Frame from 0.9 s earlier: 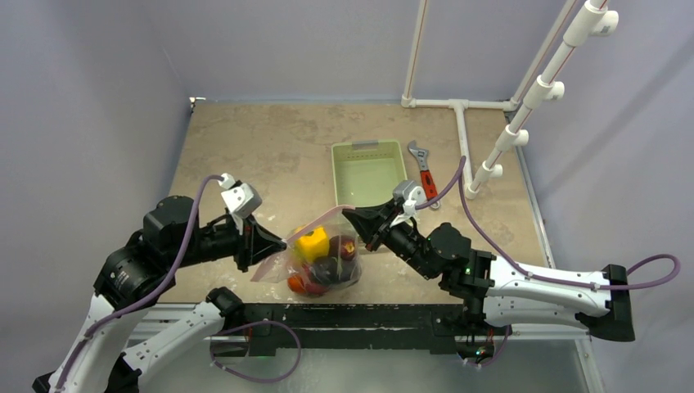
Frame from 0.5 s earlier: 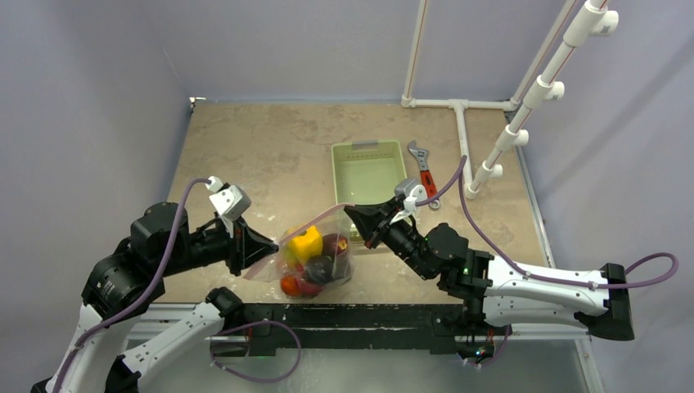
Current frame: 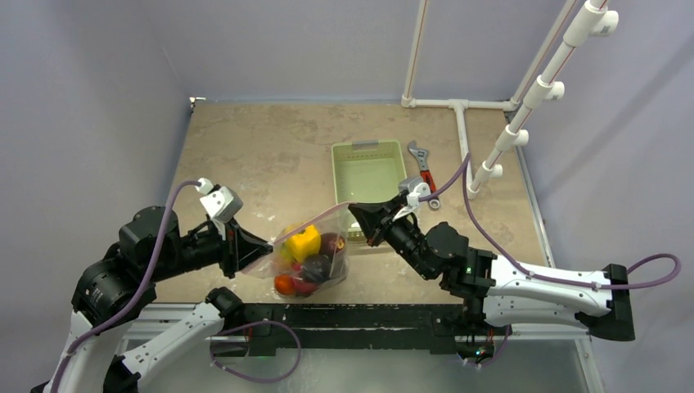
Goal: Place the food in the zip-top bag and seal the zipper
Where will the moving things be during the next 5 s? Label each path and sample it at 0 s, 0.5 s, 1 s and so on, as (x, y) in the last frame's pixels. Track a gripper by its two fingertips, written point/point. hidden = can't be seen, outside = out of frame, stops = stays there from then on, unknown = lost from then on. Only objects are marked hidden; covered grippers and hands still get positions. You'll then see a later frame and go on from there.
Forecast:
clear zip-top bag of colorful food: (304, 255) (291, 270) (292, 274) (293, 277) (301, 275) (309, 273) (313, 270) (316, 264) (310, 245) (294, 176) (275, 190)
robot's left gripper: (271, 247)/(271, 247) (269, 250)/(269, 251) (278, 252)/(278, 252) (282, 253)/(283, 253) (283, 253)/(283, 253) (275, 250)/(276, 250) (271, 248)/(271, 248) (250, 227)/(260, 238) (238, 207)/(261, 230) (242, 207)/(266, 230) (235, 207)/(261, 228)
robot's right gripper: (351, 203)/(351, 203) (357, 197)/(365, 192) (318, 234)/(328, 206) (297, 260)/(299, 231) (293, 250)/(293, 250) (307, 243)/(307, 243) (311, 241)/(311, 241) (314, 235)/(314, 235) (304, 223)/(304, 223) (287, 150)/(287, 150) (269, 172)/(269, 172)

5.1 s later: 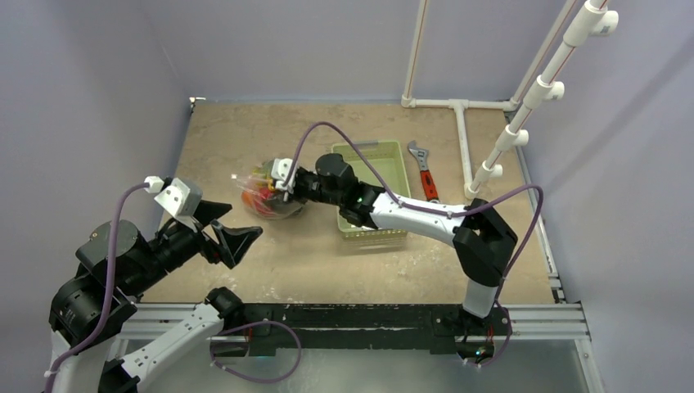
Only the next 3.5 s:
clear zip-top bag of colorful food: (271, 193) (274, 208) (270, 203) (272, 206) (276, 213) stops
robot's left gripper: (235, 207)/(260, 228) (239, 207)/(264, 228) (240, 207)/(264, 228) (240, 208)/(265, 228) (243, 205)/(269, 224) (251, 199)/(282, 216) (265, 196)/(298, 207) (255, 194)/(287, 196)
robot's right gripper: (271, 185)/(271, 185) (280, 225)/(280, 225) (275, 227)/(275, 227) (275, 222)/(283, 202) (293, 202)/(311, 175) (336, 169)/(368, 151) (371, 154)/(404, 151) (388, 147)/(418, 142)

